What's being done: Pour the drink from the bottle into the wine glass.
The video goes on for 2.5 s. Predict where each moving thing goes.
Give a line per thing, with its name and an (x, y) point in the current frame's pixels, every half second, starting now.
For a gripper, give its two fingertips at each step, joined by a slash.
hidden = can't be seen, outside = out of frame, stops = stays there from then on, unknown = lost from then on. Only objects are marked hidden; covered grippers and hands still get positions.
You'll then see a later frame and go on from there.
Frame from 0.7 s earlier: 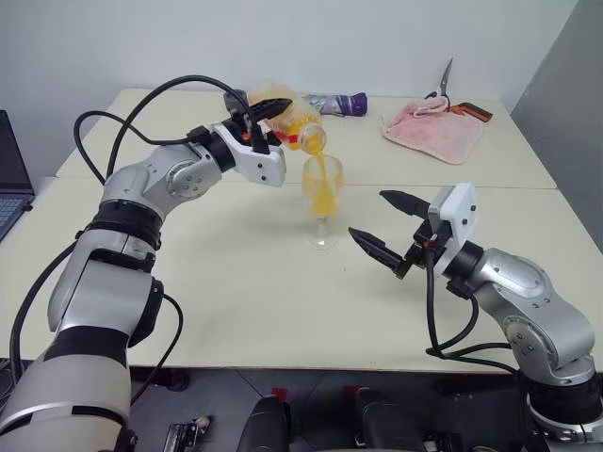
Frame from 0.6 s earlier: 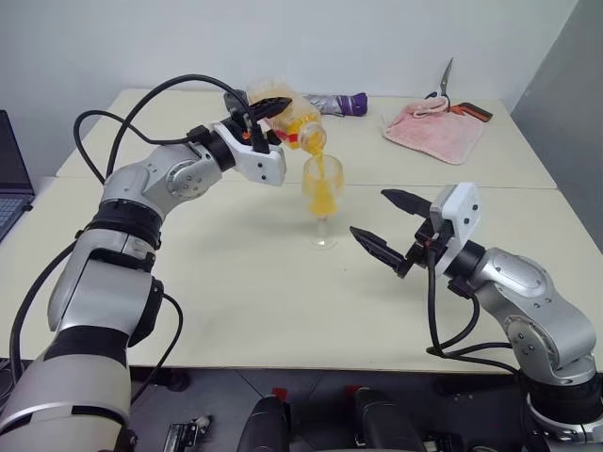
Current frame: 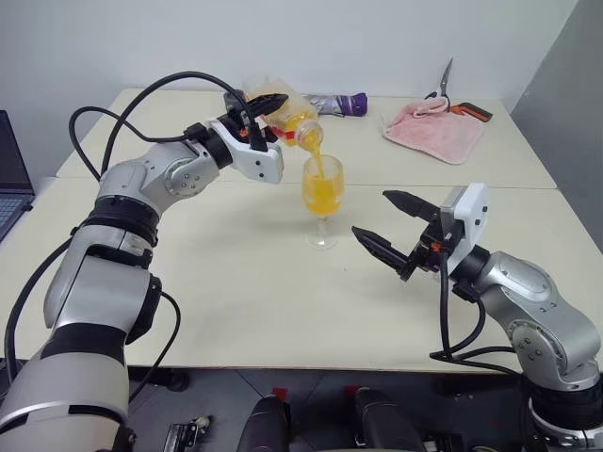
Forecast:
clear plastic bottle of orange drink: (284, 110) (284, 109) (294, 118) (292, 109) (208, 158) (199, 186)
left gripper: (288, 95)/(277, 124) (287, 94)/(276, 123) (298, 99)/(288, 129) (282, 94)/(299, 121) (187, 157)/(221, 157) (176, 185)/(209, 184)
right gripper: (351, 227)/(383, 192) (352, 228)/(383, 193) (352, 229)/(383, 194) (348, 234)/(377, 198) (323, 251)/(346, 207) (319, 262)/(340, 218)

